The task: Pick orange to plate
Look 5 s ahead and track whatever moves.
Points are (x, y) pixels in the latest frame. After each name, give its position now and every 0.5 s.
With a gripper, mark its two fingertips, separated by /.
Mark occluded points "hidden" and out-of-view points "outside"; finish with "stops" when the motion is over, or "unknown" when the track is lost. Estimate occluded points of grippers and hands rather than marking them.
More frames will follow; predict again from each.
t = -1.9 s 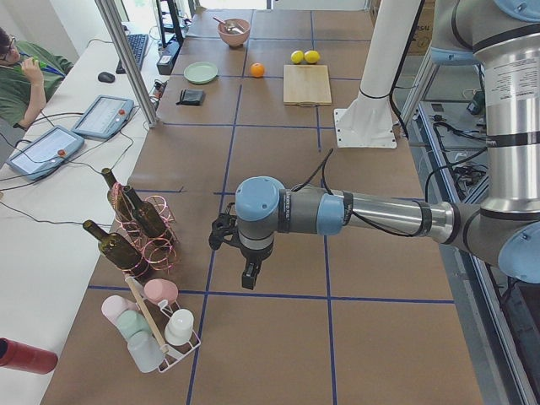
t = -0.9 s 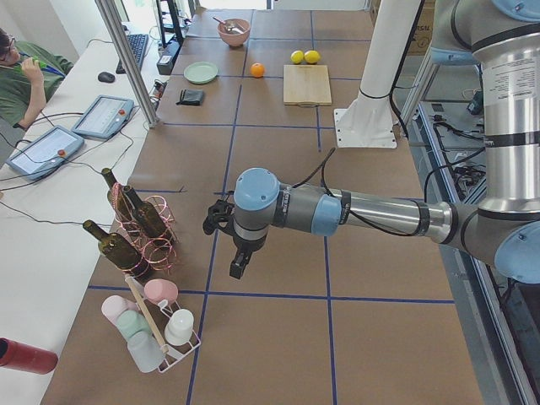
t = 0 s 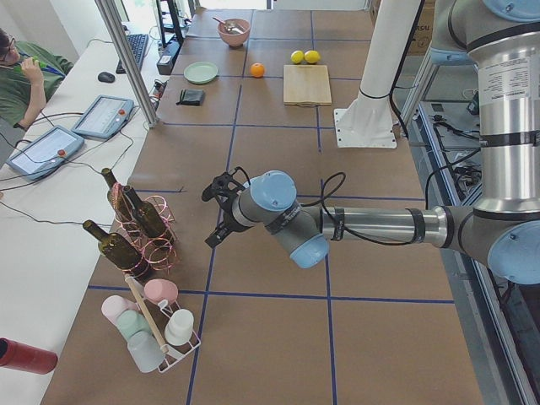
light blue plate: (262, 196) (262, 196) (262, 196) (261, 193) (261, 189) (260, 182) (253, 148) (252, 125) (261, 122) stops
left gripper: (208, 246)/(212, 240) (231, 235)/(233, 228) (255, 225)/(255, 215) (262, 218)/(262, 209) (263, 213)/(263, 204) (263, 204)/(263, 196) (254, 166)/(254, 160) (252, 141)/(252, 136) (259, 137)/(259, 132) (250, 138)/(251, 134) (239, 140)/(241, 136)

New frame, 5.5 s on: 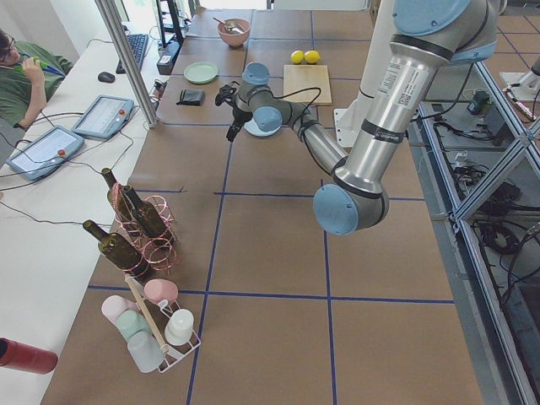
orange: (257, 70) (257, 70) (257, 70) (257, 70) (257, 70) (257, 70) (257, 70) (257, 71) (259, 89) (260, 107) (261, 117)
left gripper: (229, 141)/(232, 138) (208, 196)/(205, 190) (205, 237)/(201, 230) (217, 266)/(217, 260) (228, 295)/(232, 289) (227, 296)/(231, 290) stops
right gripper: outside (264, 15)/(264, 12) (263, 27)/(263, 23) (261, 48)/(261, 43) (258, 68)/(259, 63) (258, 71)/(259, 66) (258, 73)/(258, 67) (257, 76)/(258, 70) (258, 94)/(260, 87) (258, 112)/(261, 105) (258, 121)/(261, 114)

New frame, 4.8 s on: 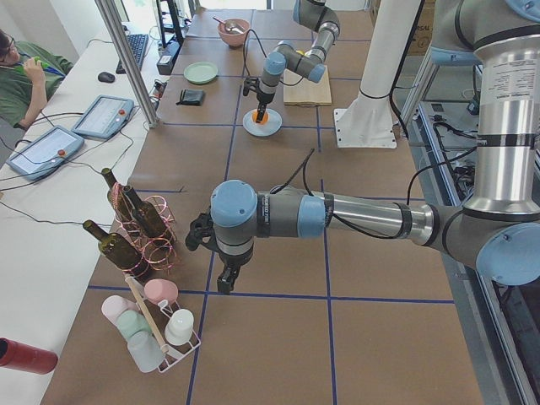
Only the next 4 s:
left gripper: (223, 294)/(227, 288) (223, 294)/(227, 288) (224, 295)/(228, 289) (224, 296)/(228, 290) (225, 297)/(229, 291) (227, 299)/(231, 292) (229, 300)/(233, 293) (231, 301)/(235, 294) (234, 301)/(237, 294)
right gripper: (258, 121)/(262, 114) (258, 121)/(261, 113) (255, 108)/(258, 101) (248, 62)/(249, 57) outside outside outside outside outside

